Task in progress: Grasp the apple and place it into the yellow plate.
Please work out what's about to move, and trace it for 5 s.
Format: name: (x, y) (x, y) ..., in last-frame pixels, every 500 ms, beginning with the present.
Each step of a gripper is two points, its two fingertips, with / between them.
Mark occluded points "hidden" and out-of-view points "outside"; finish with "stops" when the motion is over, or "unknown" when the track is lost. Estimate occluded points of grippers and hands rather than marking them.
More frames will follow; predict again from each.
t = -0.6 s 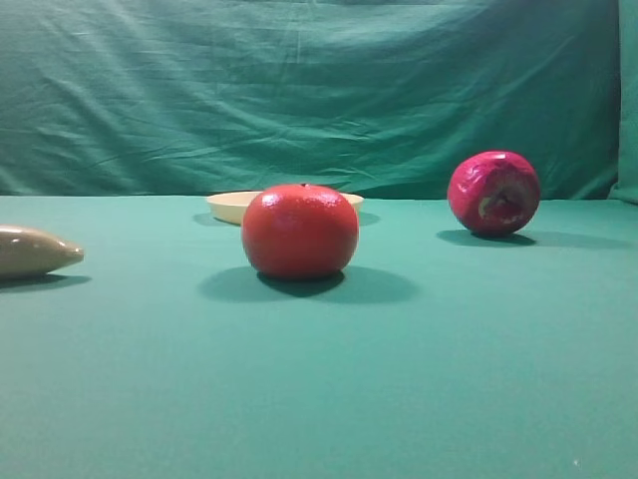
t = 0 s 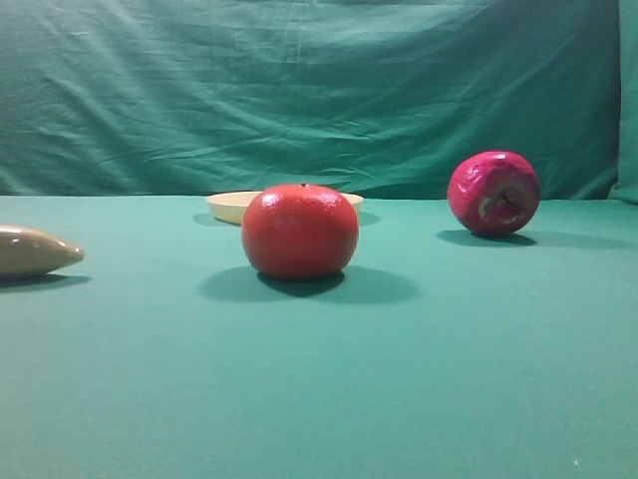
dark red apple: (493, 194) (493, 194) (493, 194) (493, 194) (493, 194) (493, 194) (493, 194) (493, 194) (441, 144) (347, 55) (302, 111)
black robot gripper: outside outside outside outside outside outside outside (454, 170)/(540, 171) (404, 147)/(482, 142) (316, 57)/(385, 56) (270, 117)/(335, 110)

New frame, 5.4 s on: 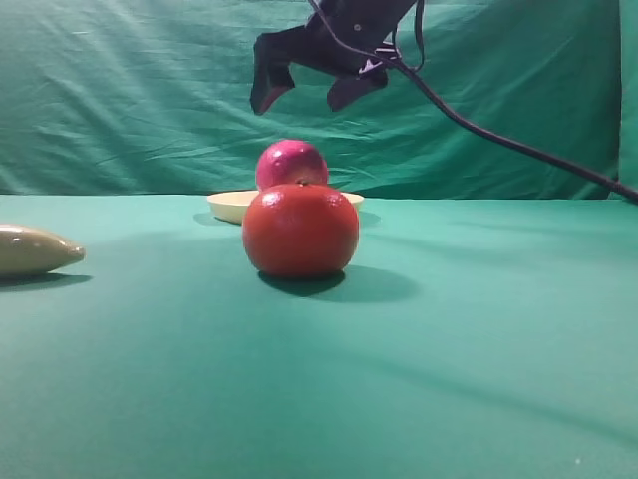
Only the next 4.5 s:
dark red apple: (291, 176) (311, 180) (328, 183) stops

